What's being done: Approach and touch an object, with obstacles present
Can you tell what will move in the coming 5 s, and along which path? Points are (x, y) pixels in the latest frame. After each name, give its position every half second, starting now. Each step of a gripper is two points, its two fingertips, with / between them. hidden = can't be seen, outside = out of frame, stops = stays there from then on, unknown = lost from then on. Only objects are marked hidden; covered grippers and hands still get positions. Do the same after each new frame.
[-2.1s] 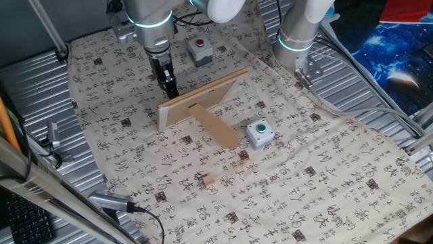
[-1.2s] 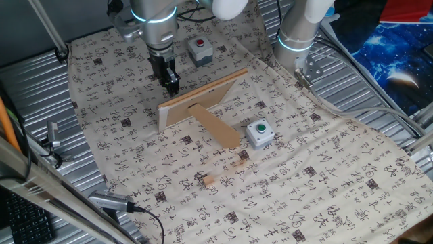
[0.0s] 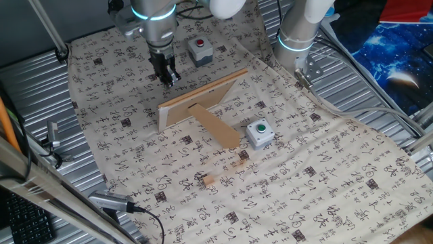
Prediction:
gripper: (167, 87)/(167, 87) (170, 72)/(170, 72) (169, 61)/(169, 61) (172, 61)/(172, 61) (172, 60)/(172, 60) (174, 60)/(174, 60) (176, 61)/(176, 61) stops

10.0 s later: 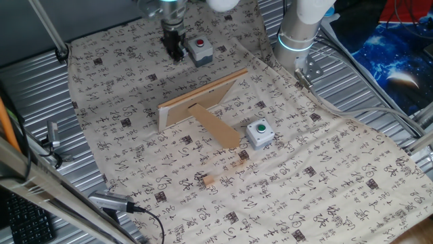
gripper: (176, 64)/(176, 64) (170, 69)/(170, 69) (170, 69)/(170, 69) (170, 69)/(170, 69) (170, 69)/(170, 69) (159, 69)/(159, 69) (133, 76)/(133, 76) (109, 90)/(109, 90) (95, 114)/(95, 114) (95, 141)/(95, 141) (102, 167)/(102, 167)

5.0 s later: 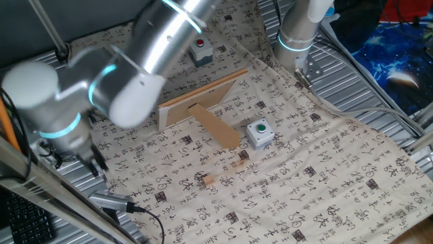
gripper: (102, 167)/(102, 167) (119, 189)/(119, 189) (146, 172)/(146, 172) (145, 177)/(145, 177) (153, 180)/(153, 180) (160, 181)/(160, 181) stops

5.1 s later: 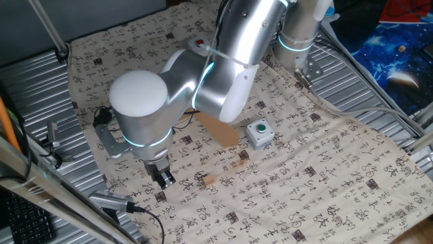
gripper: (160, 179)/(160, 179) (165, 181)/(165, 181) (186, 180)/(186, 180) (202, 178)/(202, 178) (207, 174)/(207, 174) (210, 178)/(210, 178) stops

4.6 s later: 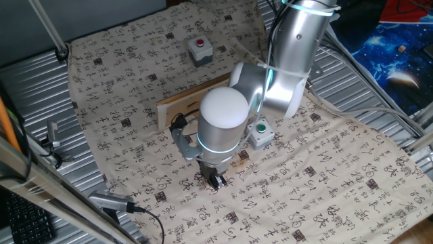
gripper: (208, 180)/(208, 180) (208, 181)/(208, 181) (207, 181)/(207, 181) (208, 181)/(208, 181) (207, 181)/(207, 181) (208, 181)/(208, 181) (208, 180)/(208, 180) (202, 179)/(202, 179) (199, 177)/(199, 177) (187, 182)/(187, 182) (179, 182)/(179, 182)

